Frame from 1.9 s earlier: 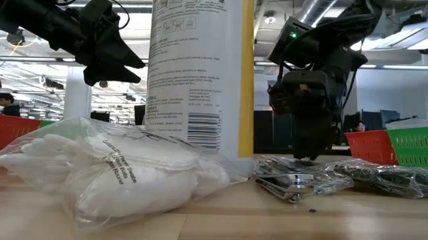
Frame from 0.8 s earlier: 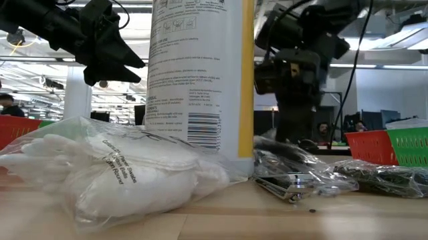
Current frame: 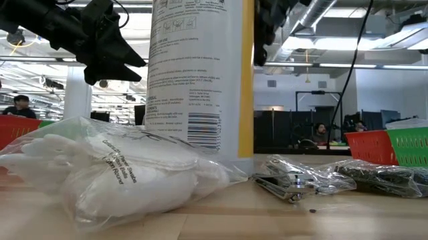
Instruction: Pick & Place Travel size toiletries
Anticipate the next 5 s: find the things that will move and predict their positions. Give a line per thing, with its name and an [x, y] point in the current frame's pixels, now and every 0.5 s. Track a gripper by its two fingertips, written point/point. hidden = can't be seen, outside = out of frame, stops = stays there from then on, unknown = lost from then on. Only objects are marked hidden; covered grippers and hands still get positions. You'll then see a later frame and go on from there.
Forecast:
robot's left gripper: [145, 79]/[149, 68] [152, 64]/[156, 52] [160, 39]/[163, 25] [168, 31]/[170, 17] [182, 34]/[182, 20] [191, 16]/[185, 0] [191, 14]/[186, 4] [189, 10]/[188, 9] [190, 17]/[189, 15] [185, 40]/[185, 38] [154, 35]/[153, 33]
robot's right gripper: [229, 67]/[229, 67] [214, 35]/[214, 35] outside outside outside outside outside outside outside outside/[228, 7] [232, 9]/[231, 16]

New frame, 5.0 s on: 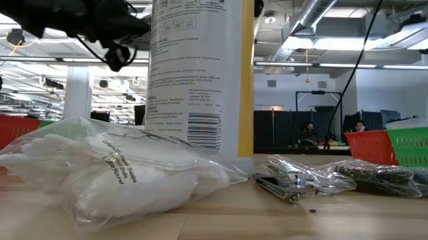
black item in clear plastic bag: [146, 35] [110, 53] [70, 55] [39, 79] [17, 77] [5, 97] [3, 109] hidden hidden hidden hidden
robot's left gripper: [154, 35]/[153, 33] [115, 55]/[115, 52] [68, 55]/[67, 52] [23, 73]/[23, 70] outside outside outside outside outside [2, 108]/[0, 96] [77, 87]/[74, 70]
robot's right gripper: [232, 9]/[231, 16] [232, 12]/[231, 19] [232, 12]/[232, 19] [232, 12]/[232, 19] [226, 29]/[226, 36] stops

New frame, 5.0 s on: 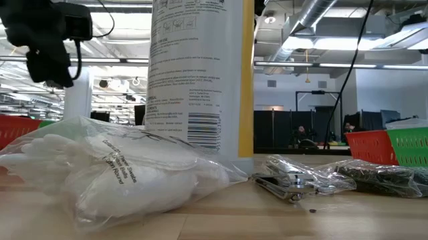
clear bag of white cotton: hidden hidden hidden hidden hidden hidden [110, 139] [111, 100] [123, 61] [148, 35] [164, 20]
robot's left gripper: [77, 87]/[74, 70] [104, 101]/[98, 87] [124, 117]/[116, 105] [132, 142]/[122, 133] [132, 144]/[122, 135] [125, 140]/[123, 139] [122, 136]/[122, 136] [123, 76]/[123, 76] [135, 39]/[135, 39] [150, 26]/[150, 26] [163, 14]/[163, 14]
robot's right gripper: [225, 32]/[225, 38] [225, 32]/[225, 38] [225, 32]/[225, 38] [225, 32]/[225, 38] [225, 32]/[225, 38] [225, 32]/[225, 38] [225, 32]/[225, 38] [225, 32]/[225, 38] [225, 32]/[225, 38] [219, 28]/[220, 35] [214, 25]/[215, 31]

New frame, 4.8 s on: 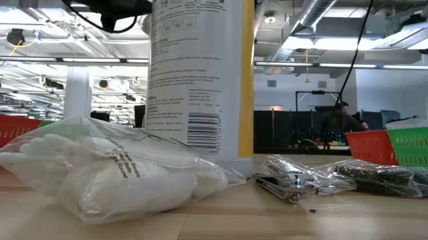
robot's left gripper: [159, 12]/[159, 12] [172, 13]/[172, 13] [181, 15]/[181, 15] [182, 20]/[182, 20] stops
robot's right gripper: [215, 25]/[216, 32] [208, 19]/[209, 26] [206, 21]/[208, 28] [207, 12]/[208, 20] [207, 15]/[208, 23] [208, 14]/[209, 23] [208, 16]/[210, 24] [204, 35]/[205, 42] [204, 40]/[206, 46] [206, 43]/[206, 43] [210, 42]/[210, 42]

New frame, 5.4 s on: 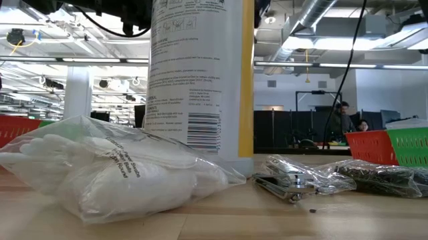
clear bag of white cotton: hidden hidden [260, 46] [271, 54] [290, 85] [344, 93] [380, 103] [392, 105] [392, 109] [392, 113] [392, 118]
robot's left gripper: [179, 21]/[182, 17] [179, 22]/[182, 18] [179, 23]/[182, 19] [179, 26]/[182, 22] stops
robot's right gripper: [224, 50]/[224, 50] [254, 58]/[254, 58] [276, 47]/[276, 47] [287, 51]/[287, 51] [311, 84]/[311, 84] [362, 86]/[362, 86] [404, 91]/[404, 91] [420, 94]/[420, 94] [418, 106]/[418, 106] [423, 113]/[423, 113] [421, 113]/[422, 114]

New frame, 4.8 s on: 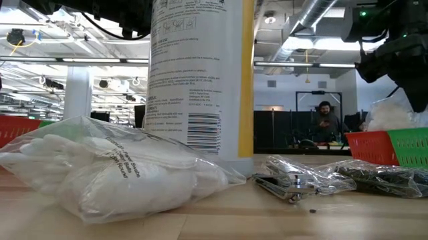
clear bag of white cotton: [392, 116] [392, 120] [392, 124] [393, 127] stops
robot's left gripper: [179, 29]/[182, 26] [179, 29]/[182, 26] [179, 29]/[182, 26] [179, 29]/[182, 26] [179, 42]/[180, 38] [166, 80]/[164, 75] [151, 116]/[148, 113] [146, 125]/[140, 120] [140, 149]/[135, 146] [144, 147]/[140, 144] [142, 145]/[142, 145]
robot's right gripper: [422, 113]/[422, 113] [416, 112]/[419, 114] [408, 106]/[411, 108] [400, 106]/[404, 109] [347, 86]/[349, 91] [322, 79]/[323, 84] [316, 88]/[317, 92] [311, 91]/[312, 96] [309, 91]/[310, 95] [306, 89]/[307, 93] [305, 89]/[306, 93]

